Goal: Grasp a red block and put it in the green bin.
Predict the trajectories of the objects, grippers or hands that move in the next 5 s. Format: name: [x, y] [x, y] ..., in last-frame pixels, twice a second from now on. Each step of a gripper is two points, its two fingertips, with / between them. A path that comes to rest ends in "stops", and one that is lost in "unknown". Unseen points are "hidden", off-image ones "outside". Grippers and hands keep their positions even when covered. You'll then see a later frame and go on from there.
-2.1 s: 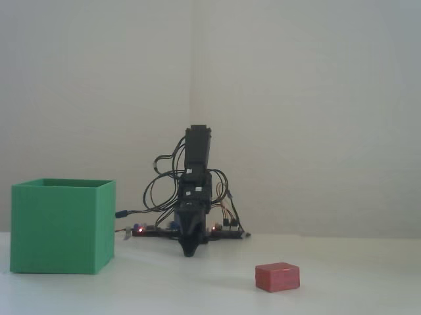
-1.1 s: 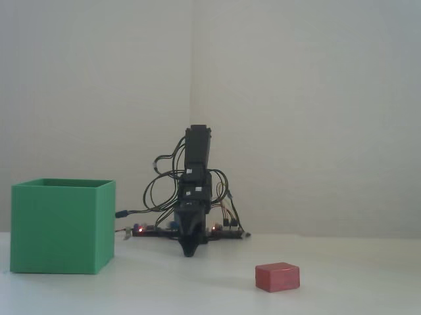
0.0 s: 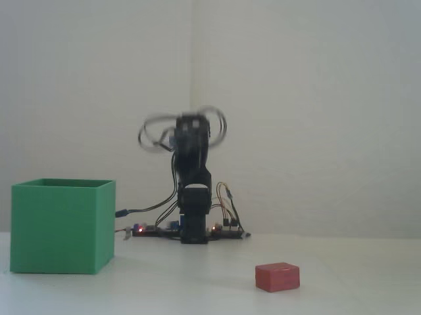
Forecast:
black gripper: [188, 179]/[189, 176] [201, 99]/[207, 66] [237, 159]/[264, 130] [240, 186]/[267, 168] [237, 212]/[265, 200] [234, 230]/[262, 219] [241, 239]/[271, 232] [248, 248]/[279, 245] [251, 256]/[282, 254] [251, 263]/[283, 261] [251, 269]/[283, 268]

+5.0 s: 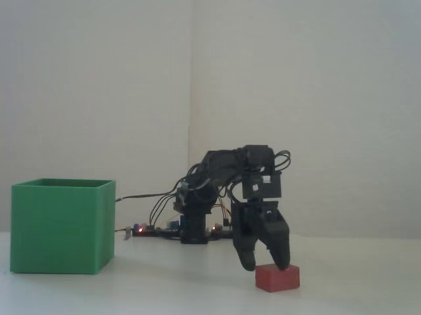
red block: [278, 277] [276, 276] [255, 235] [185, 195] [105, 157] [94, 141] [83, 133] hidden hidden hidden hidden
black gripper: [251, 269]/[283, 268] [254, 280]/[287, 278] [238, 240]/[262, 239] [174, 196]/[186, 196] [99, 154]/[99, 156] [87, 139]/[87, 137] [74, 133]/[72, 127] [71, 136]/[69, 123] [102, 129]/[101, 126] [156, 114]/[156, 108] [177, 114]/[177, 108]

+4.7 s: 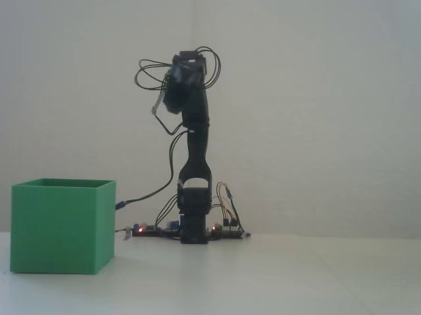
black gripper: [174, 109]/[174, 102] [178, 116]/[179, 111] [184, 150]/[184, 145] [189, 193]/[190, 190] [192, 242]/[193, 240] [194, 256]/[195, 254] stops

